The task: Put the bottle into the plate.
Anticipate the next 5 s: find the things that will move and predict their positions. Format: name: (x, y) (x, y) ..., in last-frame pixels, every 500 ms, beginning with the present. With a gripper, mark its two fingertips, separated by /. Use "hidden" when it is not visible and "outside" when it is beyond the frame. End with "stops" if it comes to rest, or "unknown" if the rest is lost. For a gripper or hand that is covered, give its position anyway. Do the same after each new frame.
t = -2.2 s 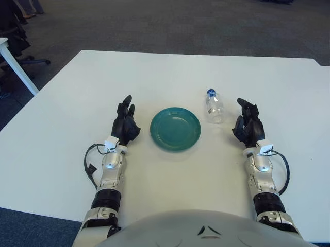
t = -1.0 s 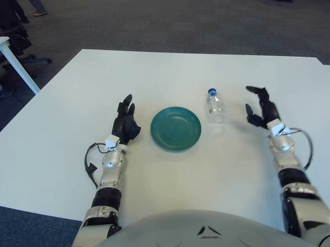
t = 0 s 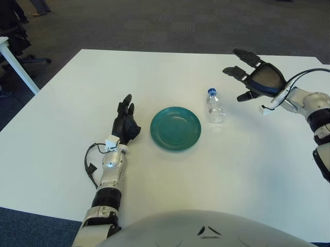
left gripper: (129, 116)/(130, 95) (132, 115)/(133, 94) (136, 114)/(136, 93) (139, 115)/(138, 94) (138, 119)/(136, 96) (137, 122)/(135, 99) (128, 134)/(127, 107) (119, 150)/(119, 119) (112, 163)/(112, 129) (109, 167)/(108, 132) (110, 164)/(108, 129)
right gripper: (237, 99)/(223, 71) (232, 103)/(206, 85) (229, 106)/(194, 98) (231, 107)/(195, 105) (230, 109)/(193, 105) (228, 111)/(191, 106) (220, 110)/(184, 99) (212, 112)/(179, 96) (209, 117)/(179, 99) (211, 116)/(184, 95) (216, 114)/(193, 90)

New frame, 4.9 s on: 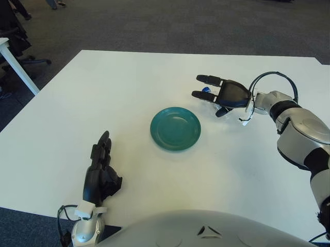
left gripper: (109, 166)/(107, 131) (113, 156)/(111, 120) (113, 154)/(112, 119) stops
right gripper: (217, 116)/(192, 94) (212, 107)/(196, 76) (215, 94)/(223, 62) (203, 100)/(213, 75) (200, 100)/(214, 77) (197, 98)/(215, 72) (199, 101)/(217, 73) (216, 113)/(230, 80) (228, 118)/(239, 83) (230, 113)/(241, 80) (230, 106)/(241, 74)

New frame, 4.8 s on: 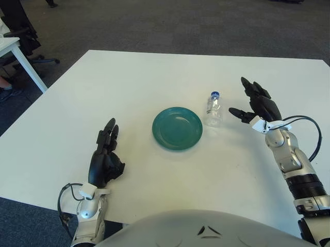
right gripper: (229, 109)/(241, 77) (230, 101)/(241, 69) (230, 100)/(238, 68) (227, 102)/(230, 70) (225, 101)/(224, 68) (222, 101)/(215, 69) (222, 101)/(211, 69) (225, 104)/(209, 74) (229, 112)/(206, 84) (228, 117)/(204, 90) (228, 122)/(202, 96)

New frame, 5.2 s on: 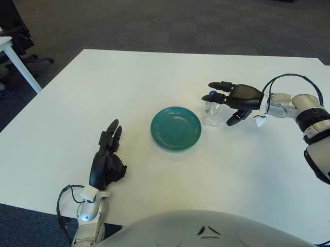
clear plastic bottle with blue cap: (212, 109) (211, 109) (210, 109) (210, 108) (210, 108) (210, 108) (214, 108) (219, 109) (221, 109) stops
left gripper: (114, 155)/(117, 119) (117, 158)/(120, 123) (119, 161)/(123, 126) (121, 165)/(125, 129) (122, 169)/(125, 133) (121, 171)/(124, 135) (121, 171)/(124, 135) (120, 172)/(123, 135) (117, 173)/(121, 135) (115, 172)/(119, 134) (114, 172)/(117, 133)
right gripper: (227, 124)/(202, 98) (226, 128)/(201, 102) (225, 131)/(199, 106) (224, 134)/(198, 109) (221, 134)/(196, 109) (219, 134)/(196, 110) (218, 135)/(200, 114) (217, 134)/(204, 117) (216, 132)/(204, 116) (217, 131)/(202, 117) (216, 130)/(201, 116)

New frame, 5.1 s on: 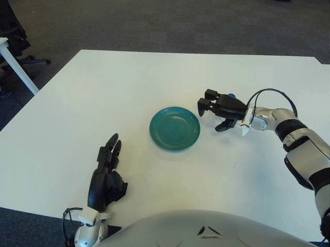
left gripper: (114, 171)/(117, 133) (114, 167)/(117, 131) (113, 163)/(117, 128) (113, 160)/(117, 126) (112, 158)/(117, 124) (112, 157)/(118, 124) (111, 158)/(117, 125) (109, 161)/(115, 127) (108, 165)/(114, 130) (107, 170)/(114, 134) (104, 174)/(110, 138)
right gripper: (216, 130)/(201, 116) (215, 124)/(198, 105) (214, 118)/(195, 93) (215, 114)/(195, 84) (221, 114)/(202, 83) (226, 116)/(207, 84) (227, 119)/(206, 87) (226, 122)/(204, 91) (224, 126)/(203, 95) (222, 131)/(200, 100) (218, 132)/(198, 101)

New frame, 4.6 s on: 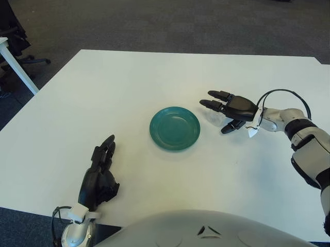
clear plastic bottle with blue cap: (220, 111) (219, 111) (217, 112) (217, 112) (216, 113) (215, 114) (214, 115) (217, 115) (222, 108) (224, 99) (220, 93)
left gripper: (107, 171)/(113, 135) (103, 175)/(110, 139) (96, 179)/(104, 142) (92, 180)/(101, 142) (91, 181)/(102, 142) (91, 181)/(103, 142) (93, 181)/(106, 142) (98, 181)/(109, 143) (103, 176)/(112, 140) (108, 171)/(115, 136) (111, 167)/(119, 132)
right gripper: (222, 132)/(200, 101) (218, 132)/(197, 101) (211, 131)/(194, 99) (208, 131)/(194, 103) (207, 132)/(196, 109) (206, 134)/(198, 113) (207, 136)/(200, 117) (212, 136)/(203, 119) (218, 129)/(207, 113) (221, 120)/(209, 105) (218, 114)/(206, 99)

